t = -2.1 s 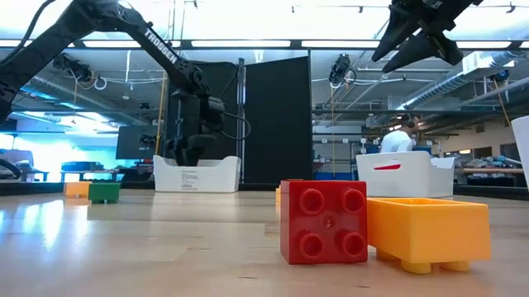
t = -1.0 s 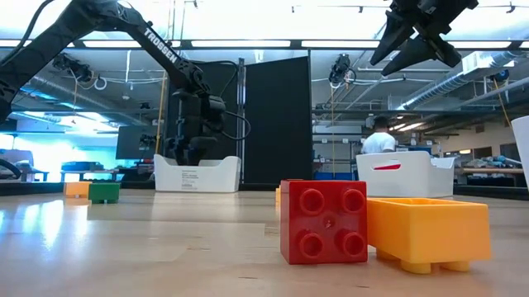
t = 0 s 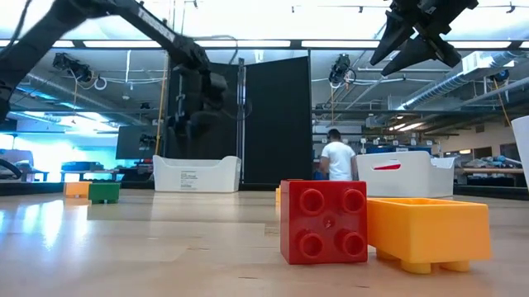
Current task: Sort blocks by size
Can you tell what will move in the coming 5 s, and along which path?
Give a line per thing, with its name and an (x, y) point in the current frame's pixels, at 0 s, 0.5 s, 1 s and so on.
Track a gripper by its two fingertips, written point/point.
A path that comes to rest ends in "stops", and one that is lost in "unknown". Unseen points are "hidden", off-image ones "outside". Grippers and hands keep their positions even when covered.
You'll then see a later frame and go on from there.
robot's left gripper: (182, 153)/(192, 154) (185, 120)/(196, 119) (168, 100)/(175, 88) (154, 93)/(152, 78) (154, 93)/(151, 78) (150, 96)/(147, 82) (150, 96)/(147, 82) (150, 96)/(147, 81) (150, 96)/(147, 81) (153, 94)/(150, 79) (155, 93)/(151, 78)
robot's right gripper: (371, 65)/(382, 75) (372, 65)/(382, 75) (366, 60)/(376, 70) (369, 62)/(379, 73) (364, 55)/(378, 74) (311, 56)/(323, 72) (283, 127)/(292, 130) (295, 175)/(301, 175) (294, 184)/(299, 184) (294, 189)/(298, 189) (296, 194)/(299, 194)

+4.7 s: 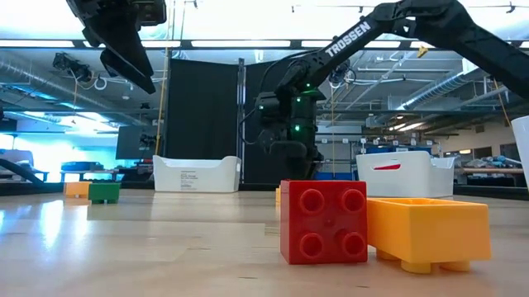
small yellow block: hidden hidden (309, 115) (436, 78) hidden hidden hidden hidden hidden hidden hidden
robot's left gripper: (155, 93)/(152, 78) (155, 92)/(151, 78) (159, 89)/(156, 74) (166, 84)/(163, 67) (175, 76)/(174, 56) (185, 66)/(184, 43) (188, 63)/(188, 39) stops
robot's right gripper: (299, 199)/(303, 199) (298, 192)/(302, 192) (308, 123)/(312, 125) (415, 65)/(419, 72) outside outside outside outside outside outside outside

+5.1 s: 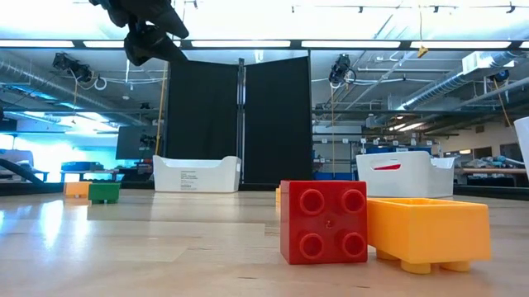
small yellow block: (78, 190) (78, 190) (78, 190) (78, 190) (78, 190) (78, 190) (78, 190) (78, 190) (78, 190) (78, 189) (92, 176)
robot's left gripper: (188, 63)/(188, 38) (190, 63)/(191, 40) (193, 61)/(193, 40) (193, 61)/(193, 41) (165, 89)/(171, 76) (117, 120)/(127, 119) (109, 133)/(117, 134) (84, 174)/(89, 179) (73, 194)/(77, 199) (76, 195)/(79, 198) (82, 184)/(83, 188)
robot's right gripper: outside outside outside (511, 68)/(523, 77) (510, 68)/(522, 77) (502, 69)/(514, 77) (496, 71)/(508, 78) (495, 70)/(507, 78) (496, 70)/(507, 78) (489, 70)/(502, 78) (477, 73)/(493, 81)

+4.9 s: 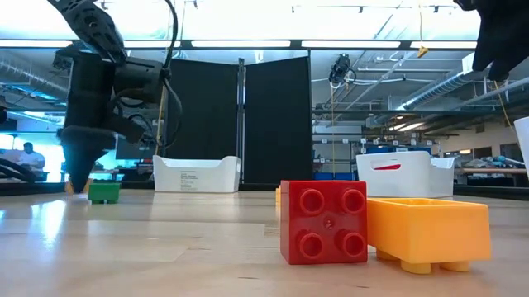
small yellow block: (79, 186) (146, 132) (214, 78) hidden hidden hidden hidden hidden hidden hidden hidden
robot's left gripper: (76, 189)/(77, 193) (103, 140)/(106, 143) (197, 75)/(209, 62) (384, 58)/(420, 26) outside outside outside outside outside (490, 55)/outside (361, 81)/(384, 61)
robot's right gripper: (479, 72)/(494, 80) (475, 74)/(490, 81) (481, 75)/(486, 80) (485, 75)/(481, 79) (488, 73)/(483, 79) (488, 72)/(483, 78) (489, 72)/(484, 78) (488, 71)/(483, 78) (487, 70)/(482, 77) (485, 68)/(482, 77) (467, 52)/(467, 68)

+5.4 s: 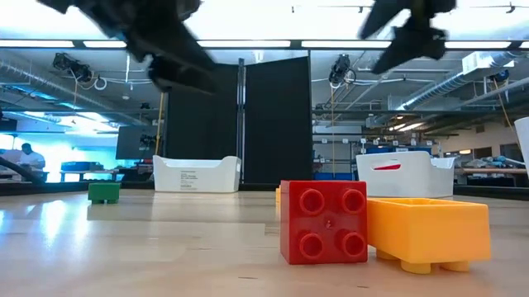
stepped yellow block: (296, 196) (296, 196) (296, 196) (296, 196) (296, 196) (297, 185) (298, 174) (304, 135) (359, 103) (399, 135) hidden
robot's left gripper: (223, 91)/(221, 72) (167, 110)/(156, 97) (137, 101)/(124, 87) (130, 102)/(115, 86) (130, 102)/(115, 86) (130, 102)/(115, 86) (130, 102)/(115, 86) (130, 102)/(115, 86) (134, 100)/(122, 83) (143, 99)/(141, 86) (143, 99)/(142, 87)
robot's right gripper: (368, 43)/(379, 75) (263, 85)/(289, 109) (254, 125)/(288, 131) (277, 156)/(314, 159) (284, 199)/(324, 204) (293, 202)/(322, 205) (297, 201)/(316, 203) (289, 139)/(307, 146) (349, 99)/(362, 102) (391, 133)/(403, 132) (405, 175)/(420, 175)

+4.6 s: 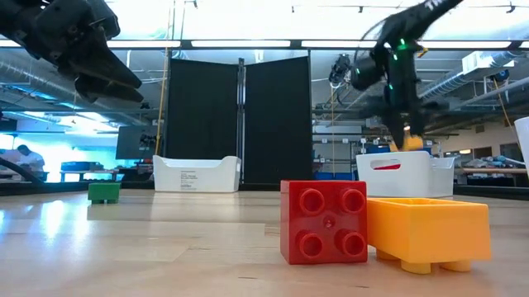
robot's left gripper: (143, 99)/(141, 86) (143, 99)/(143, 87) (143, 99)/(143, 87) (143, 99)/(143, 87) (147, 93)/(147, 79) (141, 92)/(130, 76) (139, 90)/(121, 75) (126, 80)/(113, 72) (39, 68)/(6, 50) outside outside
robot's right gripper: (400, 145)/(412, 144) (406, 175)/(422, 175) (401, 175)/(420, 175) (396, 175)/(428, 174) (399, 144)/(433, 145) (411, 105)/(450, 113) (398, 111)/(419, 121) (424, 134)/(423, 133) (435, 110)/(421, 112) (436, 109)/(419, 111) (426, 103)/(415, 109)

